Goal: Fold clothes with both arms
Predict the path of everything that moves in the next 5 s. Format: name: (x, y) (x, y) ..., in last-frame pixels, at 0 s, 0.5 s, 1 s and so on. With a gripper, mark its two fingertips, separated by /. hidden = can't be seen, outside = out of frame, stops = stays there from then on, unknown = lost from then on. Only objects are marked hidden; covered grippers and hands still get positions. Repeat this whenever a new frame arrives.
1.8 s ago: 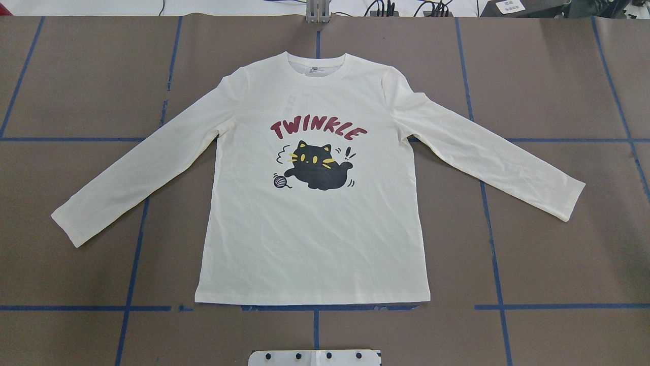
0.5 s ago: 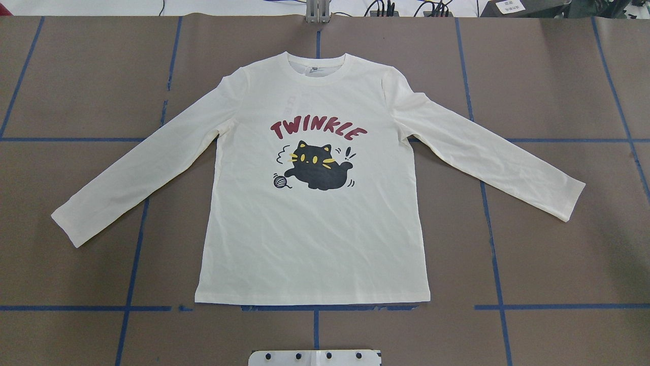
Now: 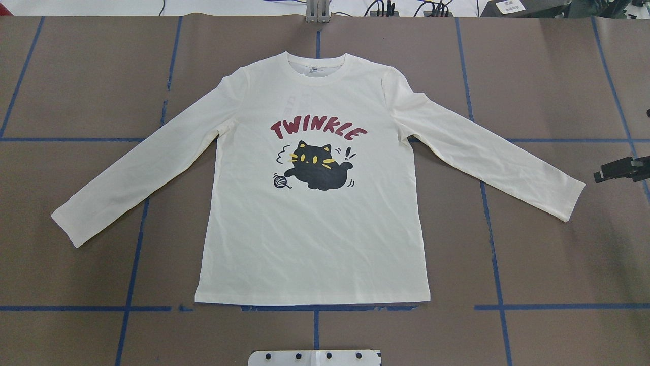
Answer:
white long-sleeve cat shirt: (314, 180) (314, 180) (314, 180) (314, 180) (314, 180) (314, 180) (313, 179) (311, 179) (303, 179) (296, 181) (293, 182)
robot's right gripper: (598, 179)/(633, 178) (560, 195)/(595, 197) (558, 197)/(593, 199) (560, 199)/(583, 201) (563, 202)/(579, 203) (568, 202)/(569, 202) (557, 192)/(558, 192) (511, 158)/(512, 158) (410, 108)/(411, 108) (316, 78)/(317, 78) (267, 80)/(268, 80)

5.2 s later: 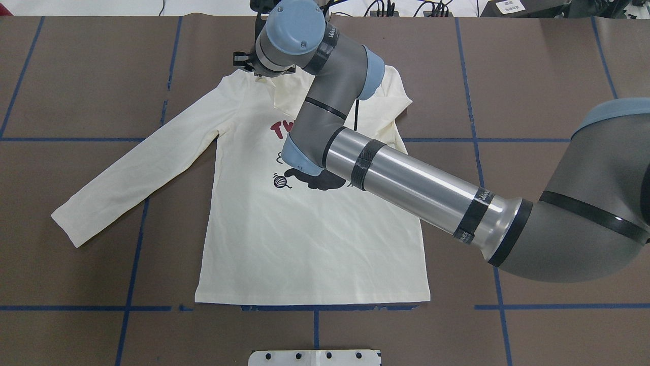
robot's left gripper: outside outside outside outside outside outside/(31, 147) (50, 205)/(87, 189) (53, 219)/(90, 203) (46, 224)/(84, 208) (45, 229)/(82, 213) (47, 231)/(84, 216)
robot's right gripper: (259, 73)/(260, 73) (241, 66)/(242, 66) (221, 68)/(228, 69) (203, 70)/(238, 76) (216, 87)/(258, 94) (328, 107)/(369, 108) (433, 115)/(475, 108) (453, 118)/(495, 111) stops

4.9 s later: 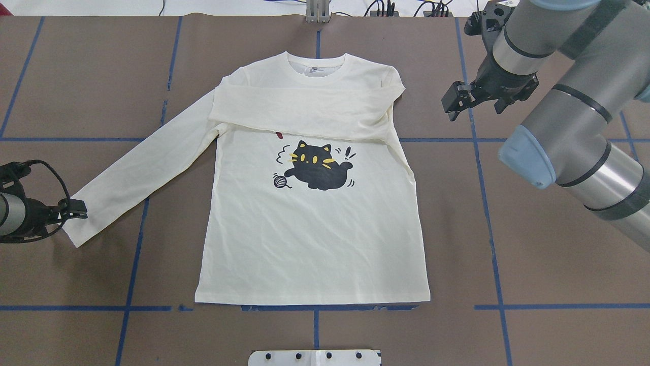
white long-sleeve cat shirt: (291, 184) (291, 184) (292, 184) (292, 184) (294, 184) (302, 183) (308, 183) stops
robot's left gripper: (47, 231)/(84, 216) (54, 232)/(84, 219) (63, 231)/(84, 222) (81, 225)/(83, 224) (111, 211)/(112, 211) (164, 157)/(165, 156) (231, 78)/(232, 78) (331, 67)/(332, 66) (358, 83)/(358, 82) (363, 100)/(376, 92) (344, 109)/(378, 94)
robot's right gripper: (452, 118)/(495, 111) (452, 117)/(494, 110) (451, 117)/(494, 110) (452, 117)/(494, 110) (460, 122)/(503, 116) (496, 144)/(539, 138) (542, 169)/(586, 164) (551, 173)/(595, 169) (549, 171)/(593, 167) (546, 168)/(590, 164) (541, 165)/(585, 162)

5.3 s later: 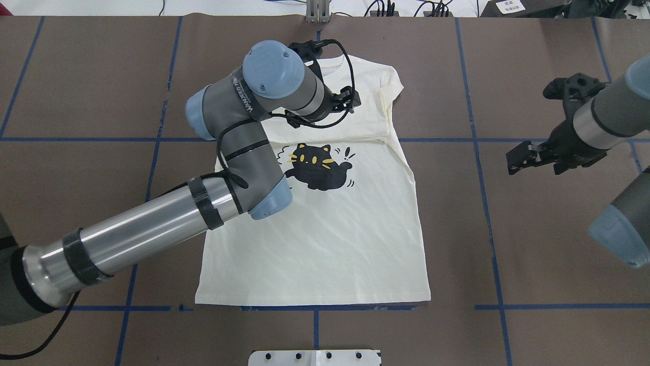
robot's left gripper: (316, 121)/(351, 109) (249, 146)/(288, 140) (203, 167)/(244, 163) (202, 170)/(243, 166) (202, 170)/(243, 166) (201, 170)/(242, 166) (200, 171)/(241, 167) (199, 173)/(240, 169) (201, 240)/(239, 230) (195, 287)/(234, 275) (189, 298)/(226, 286)
robot's right gripper: (513, 170)/(556, 170) (453, 204)/(493, 209) (412, 271)/(451, 277) (407, 292)/(446, 297) (409, 295)/(445, 299) (414, 295)/(437, 298) (420, 294)/(430, 295) (424, 292)/(425, 292) (420, 289)/(421, 289) stops

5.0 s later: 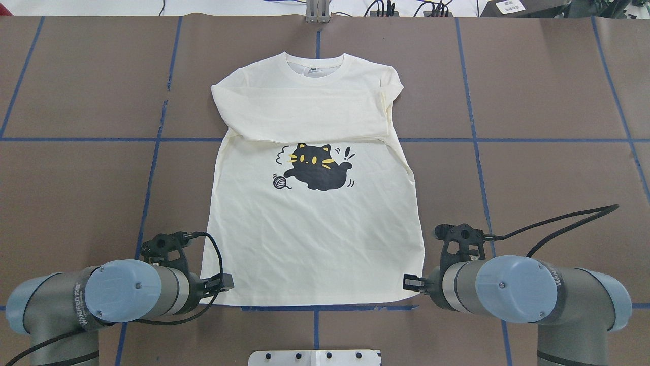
white long-sleeve cat shirt: (311, 183) (311, 183) (311, 183) (311, 186) (310, 196) (310, 205) (311, 222) (316, 245) (317, 248) (314, 219) (313, 196)
robot's left gripper: (189, 298)/(226, 286) (188, 298)/(217, 289) (194, 297)/(212, 291) (199, 296)/(211, 293) (205, 294)/(207, 294) (208, 306)/(210, 305) (204, 342)/(206, 341) (198, 363)/(201, 363) (201, 355)/(203, 355) (191, 283)/(193, 283) (199, 216)/(201, 216)
robot's right gripper: (418, 285)/(419, 286) (418, 284)/(419, 284) (418, 282)/(420, 282) (419, 281)/(420, 282) (418, 281)/(419, 281) (427, 284)/(428, 284) (446, 306)/(447, 306) (468, 349)/(470, 349) (448, 322)/(449, 323) (439, 240)/(440, 240) (422, 181)/(423, 181)

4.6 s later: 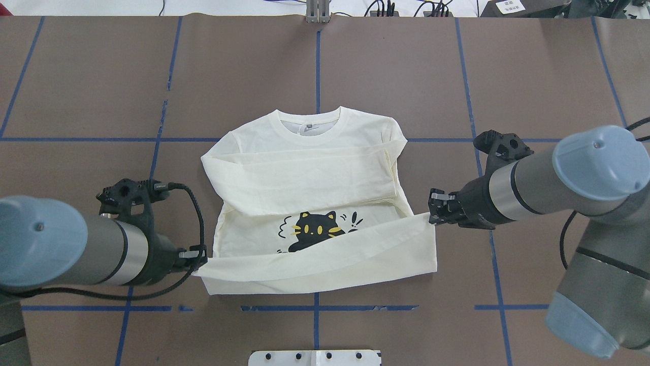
white long-sleeve cat shirt: (314, 204) (313, 193) (313, 181) (313, 176) stops
robot's left gripper: (194, 264)/(196, 264) (195, 203)/(198, 202) (198, 153)/(200, 153) (196, 139)/(198, 139) (202, 135)/(204, 135) (205, 133)/(208, 132) (197, 131)/(216, 126) (187, 126)/(225, 115) stops
robot's right gripper: (432, 220)/(433, 221) (421, 167)/(422, 168) (406, 115)/(407, 116) (398, 99)/(399, 99) (401, 97)/(402, 98) (395, 100)/(396, 101) (384, 104)/(401, 112) (380, 130)/(412, 145) (401, 178)/(434, 189) (393, 194)/(425, 204) (394, 197)/(425, 205)

